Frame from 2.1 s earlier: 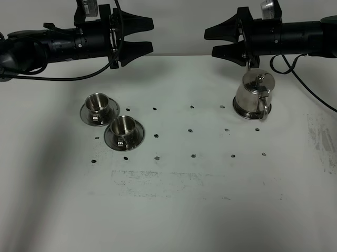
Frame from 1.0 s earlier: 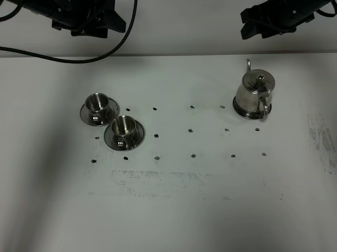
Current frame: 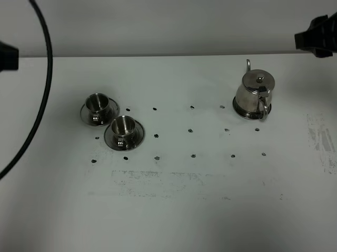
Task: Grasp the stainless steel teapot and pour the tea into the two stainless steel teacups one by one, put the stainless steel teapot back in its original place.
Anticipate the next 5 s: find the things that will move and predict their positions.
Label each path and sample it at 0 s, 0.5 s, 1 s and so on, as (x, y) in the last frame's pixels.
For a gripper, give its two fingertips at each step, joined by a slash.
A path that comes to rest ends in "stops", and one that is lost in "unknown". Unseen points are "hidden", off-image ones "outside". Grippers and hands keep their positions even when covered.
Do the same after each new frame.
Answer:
right gripper: (313, 23)/(318, 54) (304, 54)/(310, 84) (287, 62)/(295, 92) (283, 64)/(291, 93) (282, 64)/(290, 94) (275, 70)/(285, 99) (270, 72)/(280, 100) (233, 98)/(244, 121) (220, 117)/(232, 139) (231, 117)/(240, 137) (245, 110)/(252, 131)

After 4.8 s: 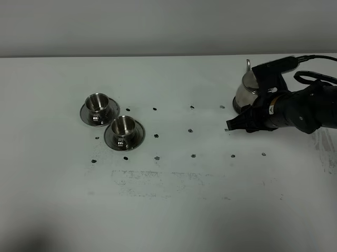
right gripper: (243, 110)/(250, 130) (248, 112)/(256, 132) (253, 109)/(261, 130) (259, 82)/(271, 103) (257, 80)/(267, 100) (259, 82)/(269, 102) (257, 83)/(266, 102) (258, 84)/(266, 103) (258, 87)/(265, 106) (262, 92)/(266, 107) (266, 98)/(268, 105)

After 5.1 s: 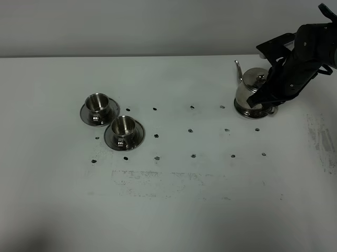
stainless steel teapot: (254, 91) (256, 80) (227, 74) (170, 66) (147, 62) (138, 63) (134, 60) (131, 64) (128, 72) (128, 73) (131, 78)
right gripper: (266, 99)/(269, 104) (268, 90)/(271, 97) (242, 83)/(244, 90) (189, 69)/(189, 75) (168, 62)/(167, 68) (159, 60)/(159, 67) (156, 57)/(156, 63) (152, 59)/(153, 65) (148, 65)/(150, 71) stops

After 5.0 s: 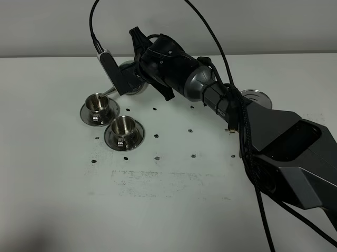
stainless steel teapot: (131, 78) (130, 74) (131, 71) (130, 70) (130, 70) (130, 70) (129, 68) (129, 70) (126, 69) (113, 51) (83, 101)
right gripper: (147, 67)/(150, 72) (145, 63)/(148, 68) (145, 60)/(148, 65) (144, 59)/(147, 64) (144, 59)/(147, 64) (144, 59)/(147, 64) (143, 58)/(146, 63) (143, 60)/(146, 65) (143, 59)/(145, 65) (135, 47)/(136, 53) (107, 98)/(108, 105)

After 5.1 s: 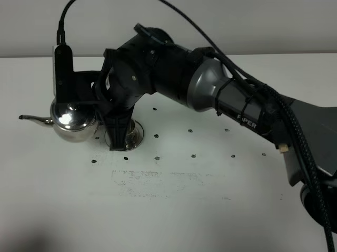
stainless steel teapot: (74, 119) (69, 126) (76, 133) (81, 140) (103, 133) (140, 115) (157, 104) (158, 99) (158, 100) (158, 99) (158, 96)
right gripper: (99, 116)/(99, 123) (93, 131)/(91, 138) (99, 142)/(97, 148) (104, 149)/(101, 155) (126, 138)/(124, 145) (162, 114)/(162, 121) (177, 98)/(178, 105) (176, 91)/(178, 97) (175, 90)/(178, 95) (173, 86)/(176, 92) (172, 84)/(175, 89)

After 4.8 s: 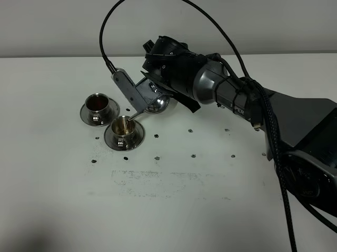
stainless steel teapot: (158, 97) (158, 95) (156, 94) (155, 92) (153, 90) (152, 89) (151, 87) (150, 86) (149, 86) (151, 87) (153, 90)
right gripper: (172, 85)/(175, 90) (171, 82)/(174, 87) (168, 80)/(172, 85) (166, 78)/(169, 83) (164, 76)/(167, 81) (163, 75)/(166, 79) (161, 72)/(165, 77) (160, 71)/(163, 76) (160, 72)/(163, 76) (166, 76)/(169, 81) (174, 87)/(175, 93)

